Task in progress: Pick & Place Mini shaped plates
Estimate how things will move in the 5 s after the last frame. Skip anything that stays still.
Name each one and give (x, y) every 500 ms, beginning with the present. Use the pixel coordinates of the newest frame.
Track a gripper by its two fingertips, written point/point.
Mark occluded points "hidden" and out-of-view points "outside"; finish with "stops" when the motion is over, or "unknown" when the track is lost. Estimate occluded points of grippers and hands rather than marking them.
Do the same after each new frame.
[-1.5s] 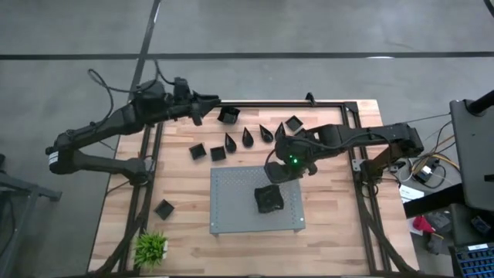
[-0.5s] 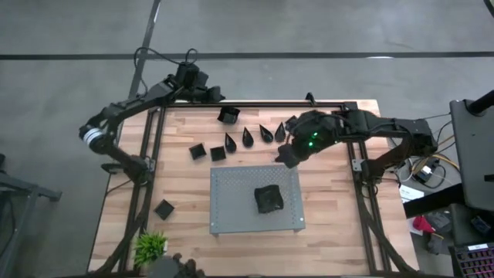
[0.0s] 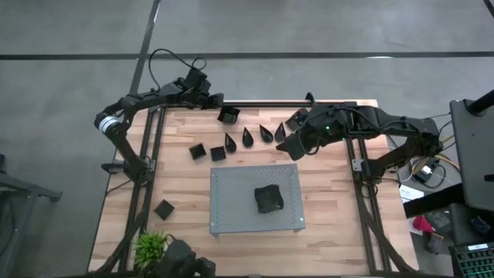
black wavy square plate: (228, 115) (228, 115) (228, 115) (228, 109) (227, 101) (227, 97) (226, 97) (221, 101) (224, 102) (227, 102) (232, 103)
robot's left gripper: (217, 106)/(221, 106) (214, 112)/(219, 112) (215, 115)/(220, 115) (216, 117)/(220, 117) (219, 114)/(219, 114) (217, 94)/(217, 94) (217, 98)/(217, 98) (207, 98)/(207, 98) (211, 102)/(211, 102) (213, 103)/(213, 103) (215, 100)/(218, 105)
robot's right gripper: (277, 149)/(278, 148) (276, 149)/(278, 148) (276, 146)/(278, 145) (276, 144)/(277, 143) (276, 142)/(277, 141) (270, 133)/(272, 132) (238, 123)/(245, 120) (237, 110)/(243, 109) (233, 108)/(238, 107) (234, 107)/(237, 107) (239, 95)/(239, 95)

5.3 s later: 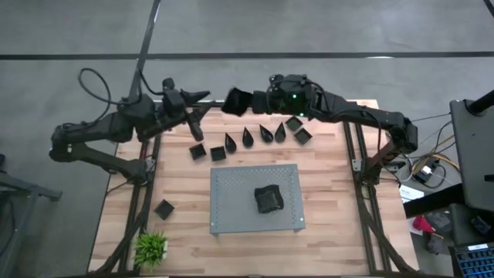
black wavy square plate: (237, 102) (261, 165) (266, 187) (266, 191) (266, 195) (266, 198) stops
robot's right gripper: (245, 101)/(245, 101) (267, 163)/(267, 163) (275, 184)/(275, 184) (279, 187)/(279, 187) (277, 193)/(277, 193) (275, 195)/(275, 195) (274, 195)/(276, 195) (274, 195)/(280, 194) (276, 184)/(281, 183) (271, 158)/(275, 156) (278, 139)/(282, 138)

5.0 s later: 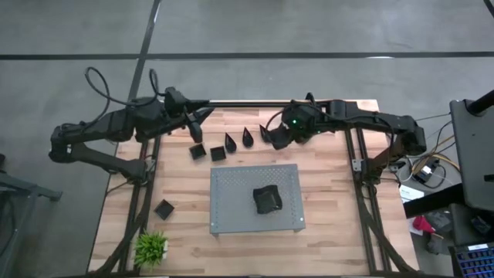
robot's left gripper: (208, 101)/(213, 107) (197, 113)/(203, 117) (198, 115)/(203, 117) (190, 119)/(196, 119) (197, 106)/(203, 106) (193, 104)/(199, 106) (189, 120)/(195, 121) (190, 121)/(196, 122) (191, 120)/(196, 122) (194, 118)/(200, 118) (207, 118)/(212, 118)
robot's right gripper: (278, 139)/(282, 138) (279, 131)/(283, 130) (287, 123)/(291, 122) (294, 123)/(297, 121) (300, 107)/(303, 106) (304, 105)/(306, 103) (305, 108)/(308, 107) (306, 112)/(309, 111) (307, 116)/(310, 115) (308, 119)/(310, 118) (305, 126)/(310, 124)

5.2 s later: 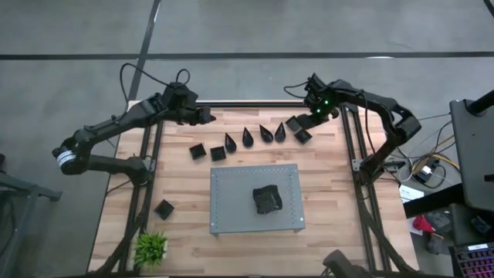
small black square dish: (303, 137) (303, 137) (303, 136) (303, 133) (303, 124) (296, 137) (288, 159) (286, 171) stops
robot's left gripper: (211, 118)/(215, 118) (211, 116)/(216, 116) (212, 116)/(216, 115) (212, 116)/(216, 115) (212, 115)/(216, 115) (213, 114)/(217, 113) (215, 111)/(219, 110) stops
robot's right gripper: (306, 129)/(312, 127) (304, 131)/(309, 129) (304, 133)/(308, 131) (306, 133)/(306, 133) (304, 120)/(304, 120) (295, 132)/(295, 132) (286, 155)/(286, 155) (284, 169)/(284, 169) (284, 169)/(283, 167) (276, 159)/(276, 153) (276, 126)/(278, 122)

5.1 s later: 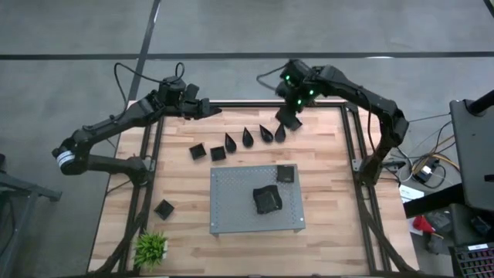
small black square dish: (293, 124) (293, 124) (293, 124) (293, 124) (293, 124) (295, 120) (295, 122) (290, 143) (287, 161) (286, 168) (286, 170)
robot's right gripper: (279, 119)/(281, 116) (291, 103)/(295, 101) (295, 115)/(299, 113) (295, 121)/(298, 120) (295, 121)/(297, 120) (297, 119)/(297, 119) (300, 114)/(300, 114) (290, 139)/(290, 139) (288, 159)/(287, 159) (286, 162)/(286, 162) (285, 164)/(285, 164)

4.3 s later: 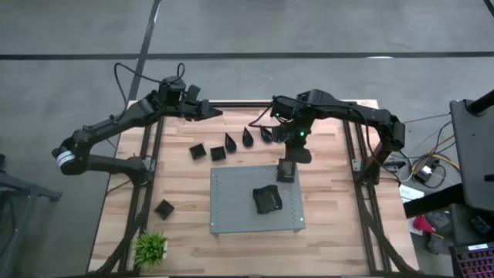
small black square dish: (198, 151) (198, 151) (198, 151) (198, 151) (198, 151) (198, 151) (198, 151) (197, 152) (196, 152) (198, 147) (205, 132)
robot's left gripper: (219, 113)/(222, 113) (219, 114)/(222, 114) (219, 114)/(222, 114) (219, 114)/(222, 114) (219, 114)/(222, 114) (203, 127)/(208, 128) (192, 145)/(198, 145) (187, 154)/(193, 154) (190, 153)/(195, 152) (192, 154)/(192, 154) (201, 140)/(201, 140)
robot's right gripper: (286, 161)/(286, 161) (285, 163)/(285, 163) (284, 163)/(284, 163) (285, 164)/(285, 164) (285, 165)/(284, 162) (274, 157)/(274, 154) (269, 154)/(268, 151) (266, 153)/(266, 150) (265, 152)/(265, 150) (265, 151)/(265, 149) (262, 146)/(262, 144)

